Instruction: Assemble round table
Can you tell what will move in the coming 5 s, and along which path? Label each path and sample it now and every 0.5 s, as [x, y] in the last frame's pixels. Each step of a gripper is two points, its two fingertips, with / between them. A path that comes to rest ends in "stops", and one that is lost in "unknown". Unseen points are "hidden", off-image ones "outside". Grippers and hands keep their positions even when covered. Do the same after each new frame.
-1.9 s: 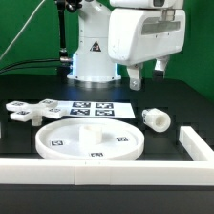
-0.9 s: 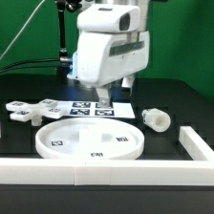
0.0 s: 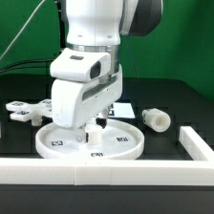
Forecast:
white round tabletop: [90, 140] [90, 140] [93, 140] [115, 144] [131, 146] [134, 146] stops
gripper: [83, 142]/[99, 129] [84, 142]/[94, 134] [85, 142]/[95, 134] [110, 146]/[117, 137] [130, 149]/[136, 140] [128, 151]/[137, 138] [126, 126]/[142, 116] [133, 114]/[153, 106] [136, 109]/[165, 106] [145, 111]/[175, 108] [145, 106]/[175, 107]

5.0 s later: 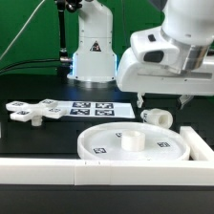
white cylindrical table leg: [157, 118] [157, 118] [157, 118] [157, 118] [159, 118] [155, 107] [148, 104] [145, 101] [144, 96] [142, 100] [138, 103]
gripper: [145, 106]/[175, 107] [145, 107]/[175, 108] [145, 114]/[175, 115] [147, 122]/[175, 122] [152, 122]/[170, 122] [143, 99]/[162, 97] [139, 102]/[159, 99] [133, 92]/[155, 89] [134, 96]/[156, 94] [133, 90]/[157, 88] [128, 92]/[152, 92]

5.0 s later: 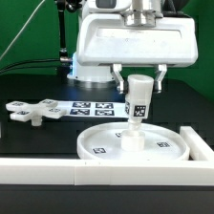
white cylindrical table leg: [138, 103] [136, 107] [136, 112] [134, 114] [131, 116] [130, 116] [130, 116] [130, 116] [131, 116] stops
gripper: [128, 92]/[152, 92] [126, 96]/[149, 96] [127, 102]/[150, 101] [126, 106]/[149, 105] [116, 104]/[152, 104] [107, 93]/[144, 93] [107, 98]/[143, 96] [114, 99]/[149, 95] [115, 101]/[145, 97] [120, 101]/[142, 98] [120, 99]/[143, 100]

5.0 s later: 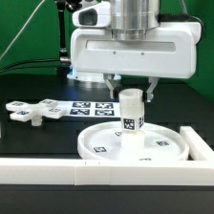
gripper: [120, 99]/[143, 100] [126, 96]/[145, 101] [130, 96]/[142, 102] [138, 96]/[141, 103] [133, 95]/[144, 104] [125, 98]/[153, 102] [121, 102]/[157, 101] [120, 104]/[158, 100] [119, 105]/[154, 99] [131, 108]/[153, 99] [132, 109]/[144, 99]

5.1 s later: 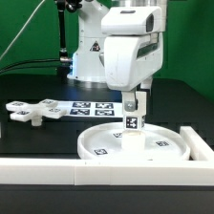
gripper: [133, 109]/[143, 99] [138, 111]/[139, 100] [142, 111]/[131, 101] [141, 110]/[129, 102] [138, 109]/[131, 103] [131, 109]/[137, 104] [128, 108]/[141, 105] [126, 107]/[148, 107] [125, 107]/[148, 107] [125, 106]/[145, 109] [131, 105]/[145, 110]

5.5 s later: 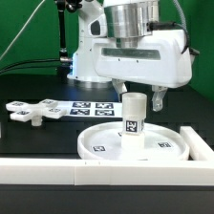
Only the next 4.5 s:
gripper: [127, 103]/[151, 110] [121, 105]/[156, 107] [121, 106]/[159, 104] [121, 107]/[154, 102] [126, 107]/[151, 99] [133, 111]/[143, 100] [141, 113]/[138, 101] [143, 113]/[130, 102] [138, 112]/[129, 104] [133, 112]/[130, 104]

